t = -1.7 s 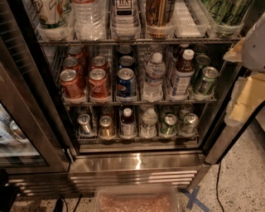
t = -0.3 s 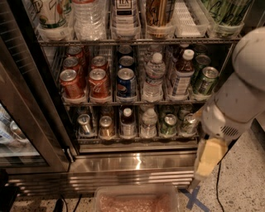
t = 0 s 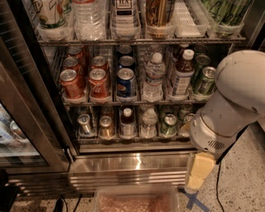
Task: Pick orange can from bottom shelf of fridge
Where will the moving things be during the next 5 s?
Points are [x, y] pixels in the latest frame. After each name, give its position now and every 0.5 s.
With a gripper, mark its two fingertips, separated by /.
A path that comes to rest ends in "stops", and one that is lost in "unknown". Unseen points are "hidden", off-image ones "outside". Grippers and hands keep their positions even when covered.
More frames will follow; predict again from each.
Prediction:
robot gripper: [190, 191]/[181, 130] [177, 194]/[173, 133] [159, 190]/[158, 131] [138, 183]/[139, 126] [131, 180]/[133, 125] [129, 181]/[131, 126] [118, 183]/[125, 130] [107, 185]/[118, 133] [102, 185]/[116, 134] [98, 185]/[116, 135] [93, 185]/[117, 138]

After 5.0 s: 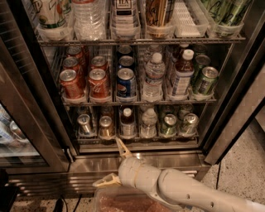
robot gripper: [93, 185]/[117, 138] [95, 180]/[123, 139] [95, 178]/[125, 140] [93, 176]/[124, 139] [93, 167]/[122, 137] [94, 158]/[119, 135] [95, 153]/[121, 134] [97, 148]/[122, 132] [98, 143]/[121, 131] [97, 141]/[120, 130] [95, 141]/[118, 130]

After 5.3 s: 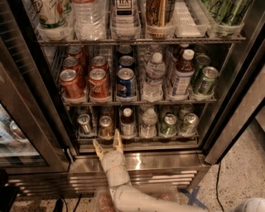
orange can: [106, 126] [106, 126] [106, 126] [106, 126] [106, 126] [106, 126] [106, 126] [106, 127] [103, 125] [106, 128] [113, 135]
orange can: [107, 114] [107, 114] [107, 114] [107, 114] [107, 114] [107, 114] [107, 114] [107, 115] [107, 116] [107, 121] [106, 126]
robot gripper: [94, 140]/[117, 130] [96, 137]/[114, 128] [96, 135]/[114, 128] [97, 129]/[116, 122] [97, 128]/[115, 122] [97, 129]/[115, 122] [97, 129]/[114, 122] [96, 129]/[114, 121] [93, 128]/[111, 119] [96, 131]/[114, 121] [103, 139]/[122, 128]

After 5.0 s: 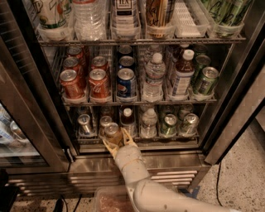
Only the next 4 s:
orange can: [113, 135] [126, 139] [131, 133] [132, 121] [129, 117] [130, 120] [129, 126] [133, 127] [138, 127]
robot gripper: [103, 139]/[122, 128] [115, 145]/[134, 132] [121, 141]/[138, 126] [123, 131]/[139, 114] [121, 128]/[136, 109] [122, 131]/[137, 112] [121, 139]/[135, 117] [126, 140]/[139, 116] [131, 140]/[144, 114]

